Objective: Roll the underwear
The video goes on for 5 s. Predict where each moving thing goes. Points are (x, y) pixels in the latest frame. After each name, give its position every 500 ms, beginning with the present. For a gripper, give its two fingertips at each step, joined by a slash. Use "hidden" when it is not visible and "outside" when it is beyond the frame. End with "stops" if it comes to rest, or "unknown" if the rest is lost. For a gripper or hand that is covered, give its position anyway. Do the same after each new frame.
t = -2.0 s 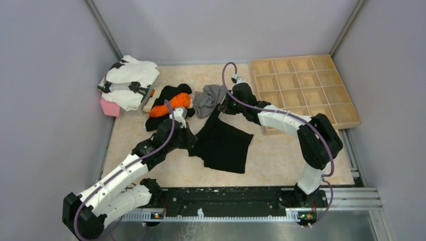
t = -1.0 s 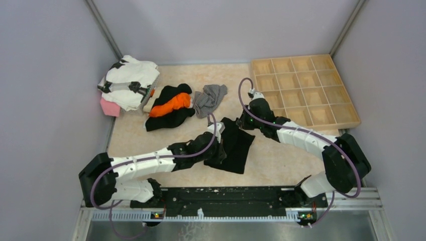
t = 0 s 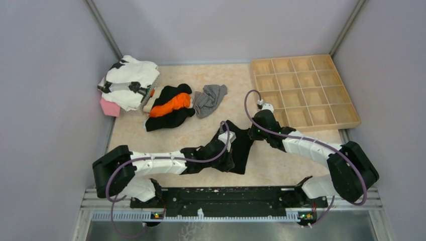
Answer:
robot's left gripper: (234, 165)/(234, 165) (237, 172)/(237, 172) (240, 171)/(240, 171) (238, 167)/(244, 169) (224, 154)/(235, 158) (222, 158)/(233, 162) (241, 160)/(252, 166) (239, 166)/(247, 172) (242, 167)/(246, 170) (233, 168)/(233, 168) (229, 169)/(229, 169)
robot's right gripper: (250, 133)/(250, 133) (251, 133)/(252, 133) (252, 137)/(255, 137) (253, 132)/(261, 133) (255, 118)/(271, 121) (260, 128)/(275, 132) (257, 137)/(271, 140) (262, 137)/(276, 141) (261, 139)/(275, 143) (256, 142)/(268, 146) (248, 145)/(257, 152)

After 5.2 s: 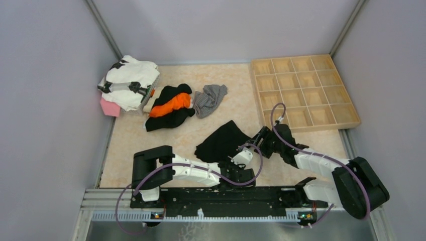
black underwear: (225, 146) (225, 146) (225, 146) (233, 152) (242, 159) stops
robot's left gripper: (229, 169)/(229, 169) (229, 170)/(229, 170) (229, 170)/(229, 170) (238, 179)/(238, 179) (245, 184)/(245, 184) (238, 174)/(238, 174) (233, 167)/(233, 167) (241, 170)/(241, 170) (252, 175)/(258, 180) (220, 160)/(231, 164) (211, 162)/(222, 166)
robot's right gripper: (246, 143)/(254, 149) (247, 142)/(250, 145) (250, 143)/(250, 143) (259, 146)/(259, 146) (269, 153)/(269, 153) (267, 149)/(268, 149) (262, 142)/(262, 142) (261, 138)/(261, 138) (264, 143)/(264, 144) stops

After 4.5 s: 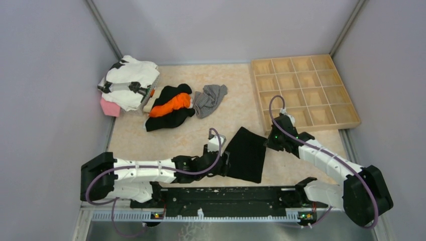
black underwear: (244, 156) (244, 156) (242, 156) (238, 152) stops
robot's left gripper: (218, 160)/(229, 165) (211, 162)/(222, 166) (211, 156)/(219, 158) (201, 145)/(212, 147) (212, 153)/(226, 161) (234, 169)/(243, 177) (233, 172)/(240, 179) (233, 171)/(240, 178) (232, 171)/(240, 177) (234, 173)/(240, 178) (237, 174)/(237, 174)
robot's right gripper: (266, 144)/(266, 144) (264, 147)/(265, 147) (264, 151)/(264, 151) stops

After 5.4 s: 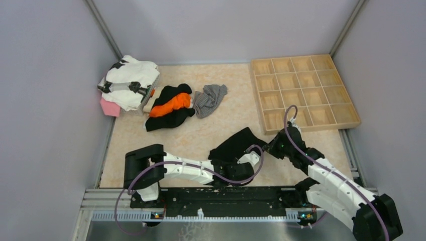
robot's left gripper: (239, 177)/(239, 177) (238, 170)/(238, 170) (230, 162)/(230, 162) (228, 158)/(228, 158) (226, 159)/(226, 159) (224, 162)/(224, 162) (218, 154)/(223, 156) (217, 150)/(221, 152) (232, 158)/(232, 158) (229, 157)/(229, 157) (223, 153)/(223, 153)
robot's right gripper: (264, 148)/(264, 148) (266, 147)/(266, 147) (258, 138)/(259, 138) (253, 132)/(253, 132) (249, 132)/(251, 132) (241, 126)/(246, 128) (245, 122)/(250, 123) (248, 136)/(249, 136) (241, 144)/(241, 144) stops

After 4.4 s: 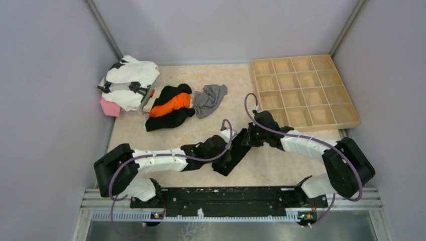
robot's left gripper: (230, 158)/(230, 158) (225, 154)/(225, 154) (215, 150)/(215, 150) (231, 162)/(231, 162) (231, 160)/(231, 160) (229, 162)/(229, 162) (227, 163)/(227, 163) (223, 166)/(223, 166) (229, 157)/(229, 157) (238, 172)/(238, 172) (236, 171)/(236, 171)
robot's right gripper: (242, 143)/(242, 144) (241, 141)/(241, 141) (240, 135)/(240, 135) (236, 128)/(236, 128) (245, 134)/(245, 134) (243, 139)/(244, 139) (240, 134)/(240, 134) (240, 137)/(240, 137) (235, 123)/(235, 123) (234, 128)/(234, 128) (237, 130)/(237, 130)

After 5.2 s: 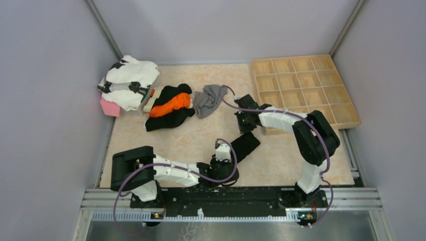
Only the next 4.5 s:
black underwear: (236, 151) (229, 152) (225, 153) (225, 153) (225, 153) (225, 153) (224, 153) (223, 147) stops
robot's left gripper: (230, 169)/(230, 169) (210, 151)/(210, 151) (205, 132)/(205, 132) (204, 157)/(204, 157) (212, 174)/(212, 174) (207, 168)/(207, 168) (206, 167)/(206, 167) (201, 164)/(201, 164) (196, 162)/(205, 160) (200, 161)/(211, 158)
robot's right gripper: (241, 132)/(241, 132) (245, 153)/(245, 153) (244, 154)/(245, 154) (249, 159)/(250, 159) (244, 180)/(245, 180) (235, 180)/(236, 180) (228, 179)/(228, 179) (221, 170)/(221, 170) (224, 153)/(231, 150) (228, 156)/(241, 156)

